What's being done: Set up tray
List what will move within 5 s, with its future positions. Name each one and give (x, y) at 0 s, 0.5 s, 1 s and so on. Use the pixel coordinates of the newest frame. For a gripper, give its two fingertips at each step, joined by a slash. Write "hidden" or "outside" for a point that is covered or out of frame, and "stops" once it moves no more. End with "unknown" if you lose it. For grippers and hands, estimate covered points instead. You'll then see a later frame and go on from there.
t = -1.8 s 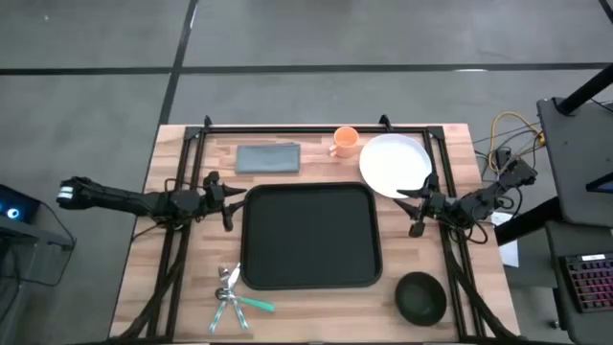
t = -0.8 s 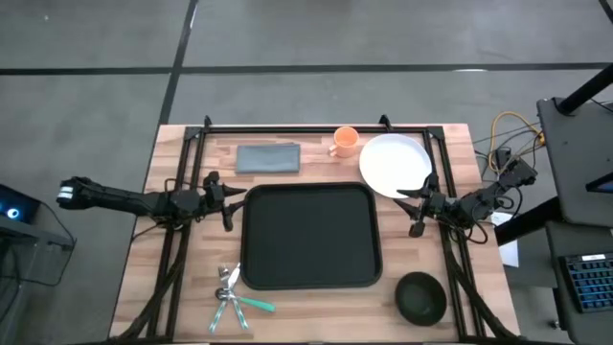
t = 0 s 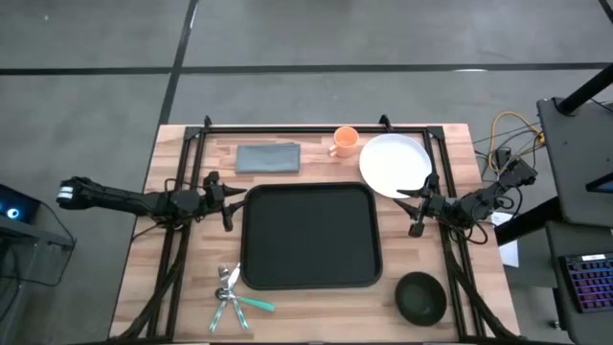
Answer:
orange mug: (345, 142) (345, 142) (345, 142) (345, 142) (345, 142) (345, 142) (345, 142) (345, 142) (347, 143) (348, 139) (317, 164)
robot's right gripper: (393, 199)/(396, 192) (394, 196)/(396, 190) (394, 196)/(396, 190) (408, 179)/(410, 172) (417, 129)/(425, 120) (370, 133)/(374, 121) (347, 144)/(348, 134) (346, 156)/(347, 147) (348, 155)/(350, 146) (348, 149)/(348, 149) (321, 174)/(321, 174)

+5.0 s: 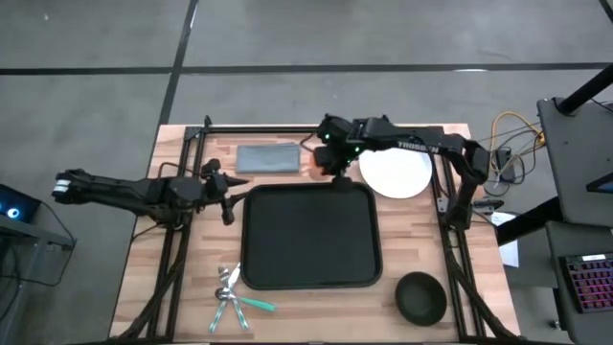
orange mug: (317, 164) (300, 167) (285, 171) (278, 176) (277, 178) (274, 186) (268, 194) (264, 198) stops
robot's left gripper: (251, 184)/(254, 192) (260, 174)/(264, 182) (262, 173)/(267, 181) (264, 172)/(268, 181) (267, 177)/(268, 179) (260, 184)/(261, 186) (252, 193)/(253, 195) (247, 196)/(248, 197) (247, 196)/(251, 202) (246, 191)/(250, 199) (252, 186)/(256, 194)
robot's right gripper: (321, 174)/(321, 174) (297, 178)/(297, 178) (289, 181)/(289, 180) (284, 186)/(284, 186) (284, 189)/(284, 188) (307, 192)/(304, 182) (327, 193)/(326, 184) (338, 196)/(337, 186) (338, 196)/(337, 186) (340, 197)/(339, 188) (363, 189)/(365, 180)

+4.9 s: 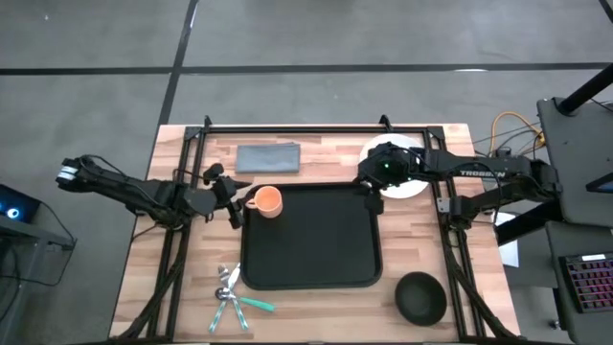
white plate: (396, 166) (396, 166) (396, 166) (397, 165) (398, 164) (393, 168) (360, 194) (329, 223) (314, 236) (314, 237) (311, 232)
robot's right gripper: (353, 192)/(354, 183) (375, 195)/(377, 187) (377, 194)/(380, 186) (378, 196)/(381, 190) (382, 193)/(383, 193) (388, 188)/(388, 188) (375, 226)/(375, 225) (346, 258)/(346, 258) (331, 265)/(331, 265) (331, 268)/(330, 265) (334, 274)/(331, 267)

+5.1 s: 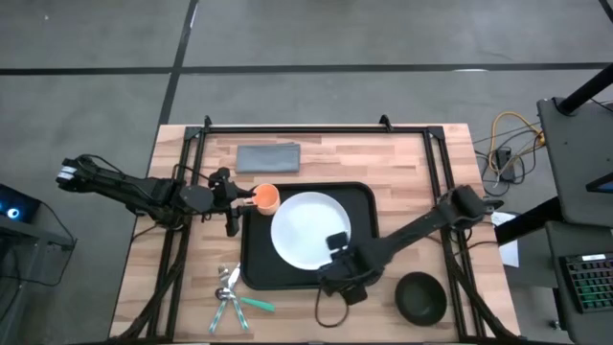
black bowl: (420, 298) (420, 298) (420, 298) (415, 293) (389, 262) (344, 222) (316, 217) (310, 223) stops
robot's right gripper: (340, 274)/(338, 267) (380, 305)/(381, 292) (399, 323)/(402, 312) (405, 325)/(408, 315) (397, 287)/(397, 287) (340, 238)/(340, 238) (328, 237)/(328, 237) (323, 243)/(323, 243) (319, 244)/(315, 238) (352, 250)/(349, 241) (357, 249)/(356, 242)

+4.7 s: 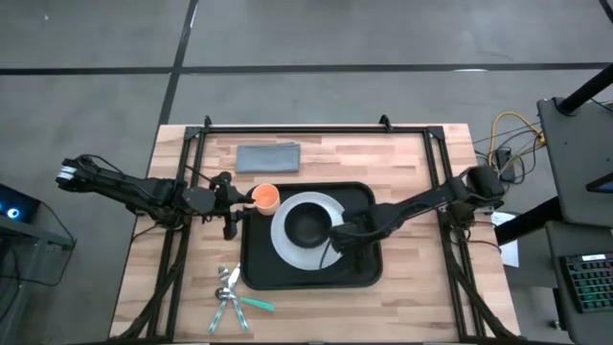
robot's left gripper: (255, 201)/(256, 210) (255, 201)/(257, 210) (255, 200)/(257, 210) (240, 167)/(247, 172) (224, 155)/(231, 156) (224, 171)/(231, 171) (232, 171)/(239, 171) (233, 172)/(240, 171) (239, 170)/(240, 170) (249, 153)/(249, 153) (266, 128)/(266, 128)
robot's right gripper: (353, 252)/(351, 244) (351, 247)/(350, 241) (355, 242)/(354, 236) (351, 199)/(352, 191) (347, 197)/(349, 188) (348, 204)/(348, 195) stops

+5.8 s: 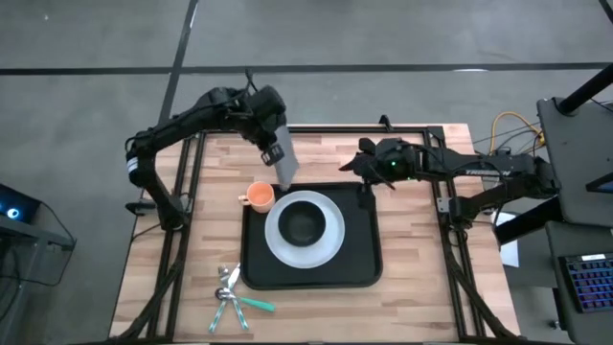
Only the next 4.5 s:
folded gray napkin: (283, 155) (284, 178) (285, 187) (286, 195) (286, 202) (302, 202) (340, 224) (361, 252) (361, 233) (361, 231)
robot's left gripper: (273, 142)/(273, 142) (266, 162)/(266, 162) (271, 170)/(271, 170) (272, 182)/(272, 182) (272, 185)/(272, 185) (273, 183)/(273, 184) (246, 151)/(250, 165) (241, 148)/(245, 163) (244, 151)/(248, 166) (245, 152)/(249, 167)
robot's right gripper: (338, 186)/(338, 172) (320, 192)/(318, 176) (300, 184)/(296, 166) (288, 190)/(283, 173) (288, 193)/(284, 180) (293, 182)/(293, 181) (345, 212)/(345, 212) (361, 239)/(361, 239) (359, 206)/(359, 206) (358, 207)/(359, 207)

